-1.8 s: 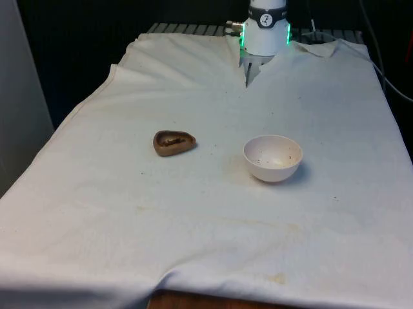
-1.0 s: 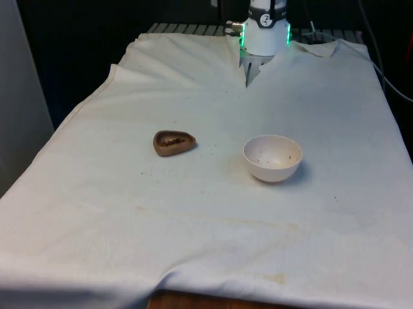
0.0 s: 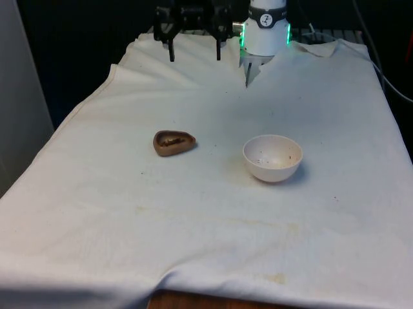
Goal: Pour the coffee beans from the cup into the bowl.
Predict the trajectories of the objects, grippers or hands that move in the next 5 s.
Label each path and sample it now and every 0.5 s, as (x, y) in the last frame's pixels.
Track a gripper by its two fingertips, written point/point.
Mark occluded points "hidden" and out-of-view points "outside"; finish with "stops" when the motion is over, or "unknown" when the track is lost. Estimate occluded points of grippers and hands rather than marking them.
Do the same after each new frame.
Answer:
brown wooden cup: (174, 143) (174, 143) (174, 143) (174, 143) (174, 143) (174, 143) (174, 143) (174, 143) (174, 143) (175, 137) (177, 130)
coffee beans: (172, 142) (172, 142) (172, 142) (172, 142) (172, 142) (172, 142) (172, 142) (172, 142) (172, 142) (174, 136) (175, 128)
black two-finger gripper: (172, 61)/(219, 60) (148, 79)/(193, 79) (138, 100)/(181, 101) (131, 118)/(174, 119) (127, 134)/(169, 134) (128, 138)/(169, 136) (129, 143)/(169, 139) (132, 146)/(167, 141) (134, 149)/(164, 144) (140, 143)/(164, 138) (147, 135)/(164, 131)

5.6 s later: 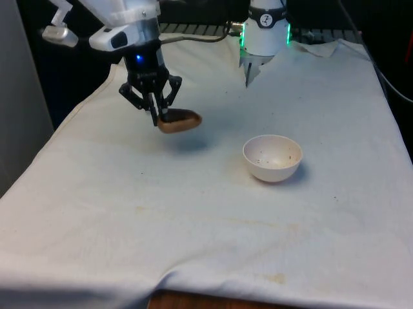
brown wooden cup: (179, 121) (186, 111) (192, 102) (197, 99) (203, 99) (210, 99) (217, 100) (227, 102) (237, 105) (247, 108) (246, 109)
coffee beans: (177, 119) (184, 109) (191, 100) (196, 98) (202, 97) (208, 98) (216, 99) (225, 101) (236, 104) (247, 108) (245, 108)
black two-finger gripper: (156, 126)/(165, 122) (162, 115)/(171, 112) (167, 106)/(178, 103) (172, 103)/(182, 100) (178, 102)/(188, 99) (184, 101)/(194, 99) (191, 101)/(201, 99) (201, 102)/(211, 101) (211, 104)/(222, 102) (221, 106)/(232, 104) (221, 104)/(231, 103)

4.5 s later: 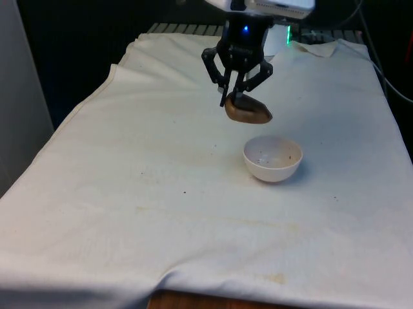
brown wooden cup: (247, 108) (246, 109) (244, 109) (243, 110) (242, 111) (247, 113) (254, 115) (255, 115) (257, 112) (263, 110) (270, 107)
coffee beans: (247, 108) (245, 108) (244, 108) (243, 108) (244, 110) (249, 112) (257, 114) hidden hidden hidden hidden
black two-finger gripper: (221, 106)/(232, 104) (221, 104)/(231, 103) (220, 102)/(230, 102) (220, 100)/(230, 101) (221, 98)/(232, 100) (227, 98)/(238, 100) (237, 97)/(247, 101) (239, 95)/(249, 100) (243, 91)/(253, 96) (252, 86)/(261, 93) (261, 82)/(269, 89)

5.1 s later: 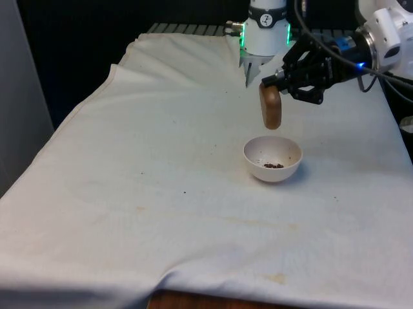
brown wooden cup: (271, 106) (275, 101) (279, 96) (285, 91) (286, 91) (287, 89) (286, 89) (278, 89) (265, 84) (253, 80) (243, 80)
black two-finger gripper: (262, 80)/(270, 88) (268, 75)/(275, 82) (274, 69)/(280, 77) (284, 65)/(289, 73) (285, 64)/(290, 73) (286, 62)/(291, 71) (285, 62)/(290, 71) (276, 61)/(281, 70) (263, 55)/(267, 65) (251, 52)/(254, 62) (240, 52)/(243, 62)

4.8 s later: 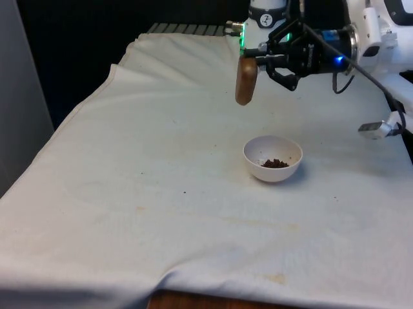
brown wooden cup: (247, 80) (236, 80) (226, 79) (220, 76) (219, 82) (217, 88) (212, 92) (206, 95) (201, 102) (195, 108) (193, 113)
black two-finger gripper: (243, 52)/(247, 62) (233, 53)/(236, 62) (223, 52)/(226, 62) (215, 50)/(219, 59) (212, 56)/(217, 64) (208, 63)/(214, 71) (202, 69)/(208, 76) (196, 73)/(202, 80) (189, 82)/(196, 87) (182, 89)/(190, 95) (179, 95)/(188, 101)

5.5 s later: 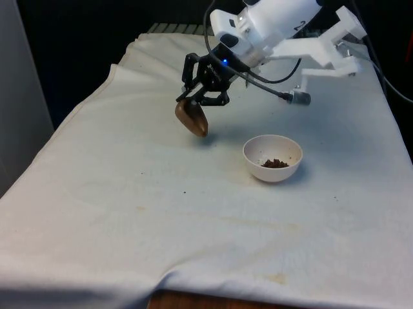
brown wooden cup: (192, 117) (192, 121) (192, 125) (191, 128) (190, 130) (185, 131) (177, 130) (179, 133) (181, 136) (183, 137) (184, 138)
black two-finger gripper: (177, 100)/(186, 106) (176, 105)/(185, 110) (175, 111)/(184, 115) (175, 115)/(183, 119) (173, 118)/(182, 123) (168, 119)/(175, 124) (161, 119)/(168, 124) (164, 123)/(170, 127) (167, 127)/(173, 131) (169, 128)/(174, 132) (171, 129)/(176, 133)

